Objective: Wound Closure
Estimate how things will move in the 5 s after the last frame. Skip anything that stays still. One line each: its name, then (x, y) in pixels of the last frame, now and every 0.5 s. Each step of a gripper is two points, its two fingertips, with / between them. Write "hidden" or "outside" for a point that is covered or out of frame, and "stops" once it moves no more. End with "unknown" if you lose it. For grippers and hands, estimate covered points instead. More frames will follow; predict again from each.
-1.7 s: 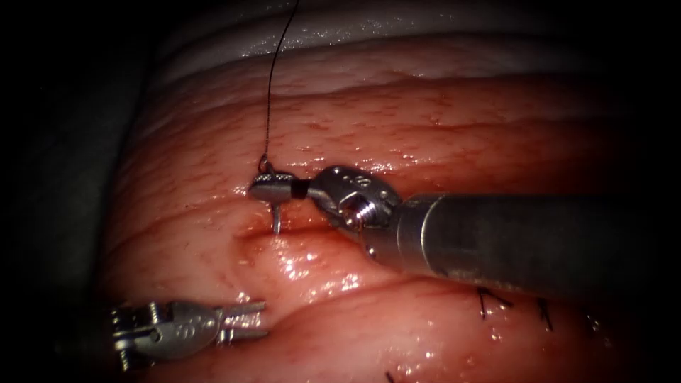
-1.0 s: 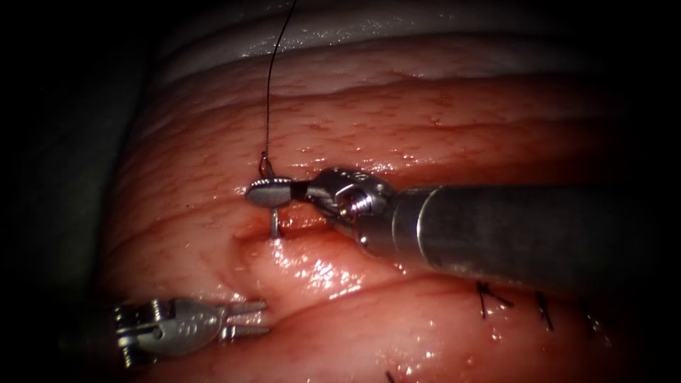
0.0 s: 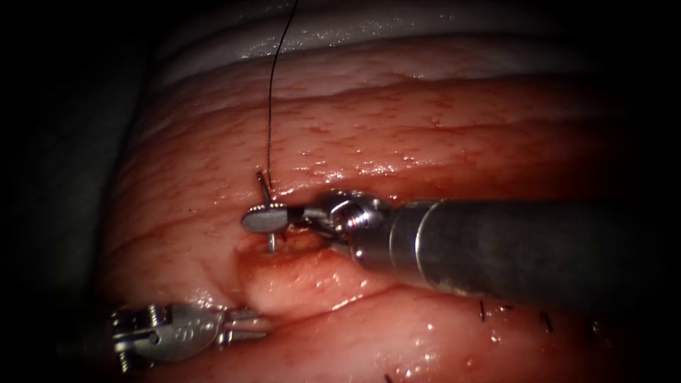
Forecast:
curved suture needle: (269, 226) (270, 232) (270, 239) (272, 245) (271, 251) (270, 257) (260, 269) (258, 247) (261, 229) (262, 220) (265, 212)
black suture thread: (271, 98) (271, 103) (270, 108) (272, 110) (273, 112) (273, 118) (270, 136) (263, 122) (263, 117) (260, 117) (250, 118)
left gripper: (262, 313)/(266, 335) (258, 315)/(266, 335) (254, 318)/(266, 335) (254, 319)/(265, 337) (255, 321)/(265, 339) (255, 322)/(265, 340) (254, 322)/(263, 338) (247, 317)/(252, 340) (248, 282)/(252, 317) (262, 250)/(268, 295) (276, 249)/(279, 274)
right gripper: (245, 213)/(242, 221) (245, 224)/(242, 232) (245, 235)/(243, 243) (248, 243)/(245, 249) (246, 250)/(244, 256) (247, 257)/(245, 263) (237, 270)/(237, 275) (261, 220)/(259, 229) (319, 190)/(319, 198) (334, 194)/(336, 204) (336, 200)/(339, 211)

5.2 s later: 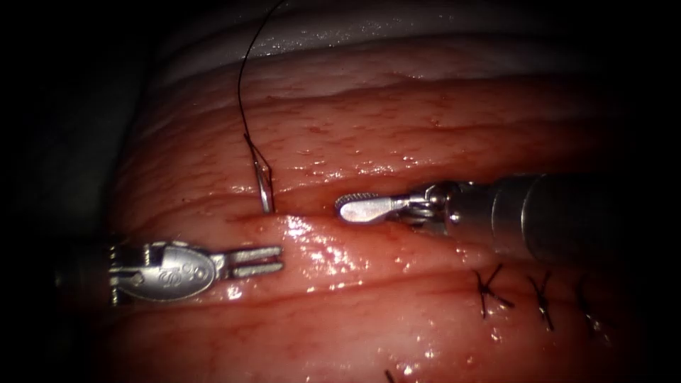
curved suture needle: (266, 210) (259, 232) (244, 264) (217, 311) (182, 305) (155, 294) (164, 316) (126, 289) (105, 177) (111, 181) (123, 193)
black suture thread: (246, 119) (251, 128) (255, 136) (258, 144) (262, 151) (266, 155) (263, 187) (251, 186) (244, 159) (244, 159) (246, 167)
left gripper: (281, 251)/(283, 266) (248, 255)/(247, 269) (217, 269)/(212, 284) (186, 297)/(179, 314) (157, 323)/(151, 343) (139, 349)/(134, 372) outside (109, 352)/(109, 372) (102, 224)/(105, 243) (110, 227)/(113, 247) (120, 237)/(124, 257)
right gripper: (336, 202)/(340, 214) (318, 211)/(326, 238) (293, 223)/(301, 262) (258, 237)/(262, 283) (251, 249)/(252, 278) (250, 259)/(250, 267) (259, 290)/(256, 301) (220, 337)/(220, 380) (263, 232)/(265, 284) (259, 236)/(260, 257) (261, 263)/(259, 272)

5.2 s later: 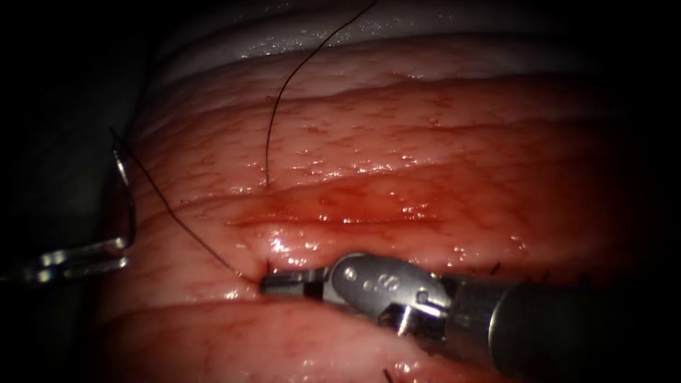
curved suture needle: (129, 199) (132, 269) (101, 209) (89, 184) (93, 178) (93, 174) (94, 169) (98, 160) (102, 151) stops
black suture thread: (248, 173) (250, 234) (240, 194) (236, 176) (238, 197) (229, 217) (226, 219) (233, 219) (239, 218) stops
left gripper: (126, 243)/(129, 262) (128, 319)/(130, 339) (102, 255)/(105, 273) (93, 228)/(96, 246) (98, 219)/(102, 236) (98, 214)/(102, 230) (99, 207)/(102, 222) (104, 193)/(107, 208) (109, 179)/(113, 194) stops
right gripper: (263, 280)/(261, 288) (240, 382)/(240, 382) (254, 271)/(253, 316) (259, 226)/(257, 262) (269, 296)/(267, 306) (239, 325)/(237, 369) outside outside outside outside (249, 229)/(249, 259)

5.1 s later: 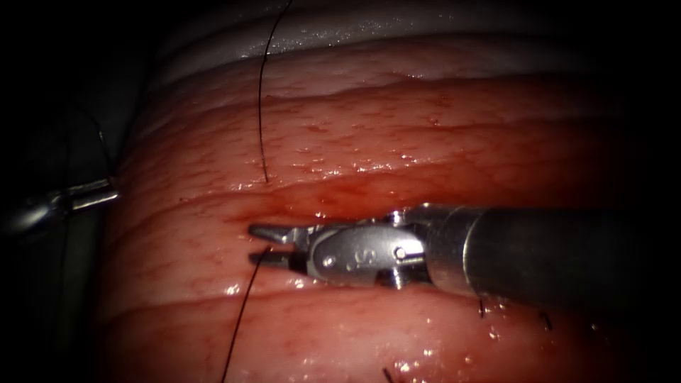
curved suture needle: (105, 153) (109, 149) (110, 148) (110, 147) (111, 147) (113, 148) (113, 148) (113, 148) (114, 149) (116, 150) (123, 148)
black suture thread: (240, 218) (244, 218) (244, 218) (243, 218) (244, 218) (243, 218) (243, 218) (257, 218) (264, 221) (267, 224) (257, 222)
left gripper: (114, 182)/(118, 196) (117, 177)/(122, 192) (118, 176)/(123, 190) (119, 176)/(124, 190) (122, 176)/(126, 190) (123, 176)/(127, 190) (124, 177)/(129, 191) (124, 178)/(129, 192) (125, 179)/(130, 193) (127, 180)/(131, 194) (133, 174)/(138, 188)
right gripper: (249, 229)/(249, 259) outside outside (247, 231)/(249, 292) (253, 253)/(254, 284) outside (191, 369)/(204, 382) (235, 259)/(243, 312) (256, 212)/(261, 276) (268, 189)/(270, 253) (253, 237)/(261, 298)

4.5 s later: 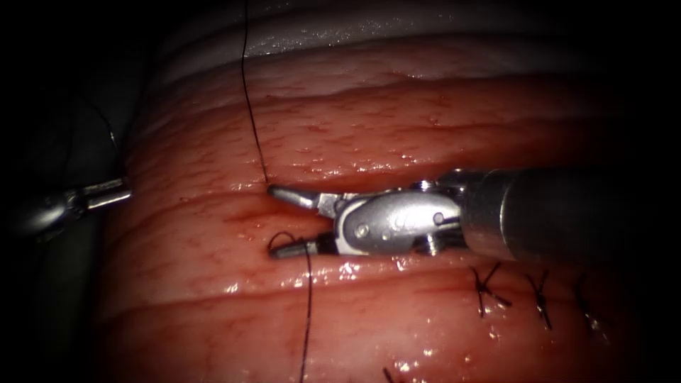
curved suture needle: (116, 150) (123, 148) (130, 145) (135, 144) stops
black suture thread: (267, 224) (257, 222) (248, 220) (239, 218) (236, 218) (239, 219) (238, 222) (239, 222) (254, 216) (277, 224) (300, 212)
left gripper: (127, 180)/(131, 194) (133, 174)/(138, 188) (139, 168)/(144, 182) (144, 164)/(149, 178) stops
right gripper: (268, 189)/(270, 253) (253, 237)/(261, 298) (237, 284)/(252, 343) (231, 291)/(248, 348) (248, 224)/(254, 273) (251, 300)/(253, 311) outside outside (272, 277)/(285, 336) (368, 313)/(371, 373) (421, 256)/(415, 322)

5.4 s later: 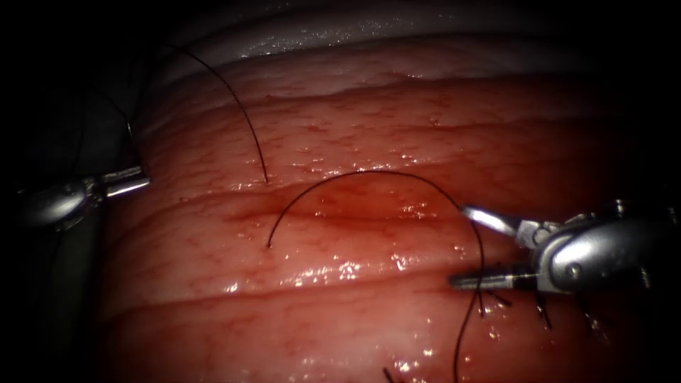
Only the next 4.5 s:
black suture thread: (318, 202) (323, 198) (327, 194) (332, 190) (332, 190) (329, 190) (323, 189) (295, 201) (261, 217) (234, 230)
right gripper: (463, 210)/(449, 281) (439, 172)/(425, 242) (416, 134)/(400, 203) (393, 97)/(376, 164) (323, 138)/(315, 204) (278, 167)/(278, 230) (260, 174)/(261, 237) (254, 216)/(255, 263) (250, 266)/(252, 294) (247, 306)/(250, 319)

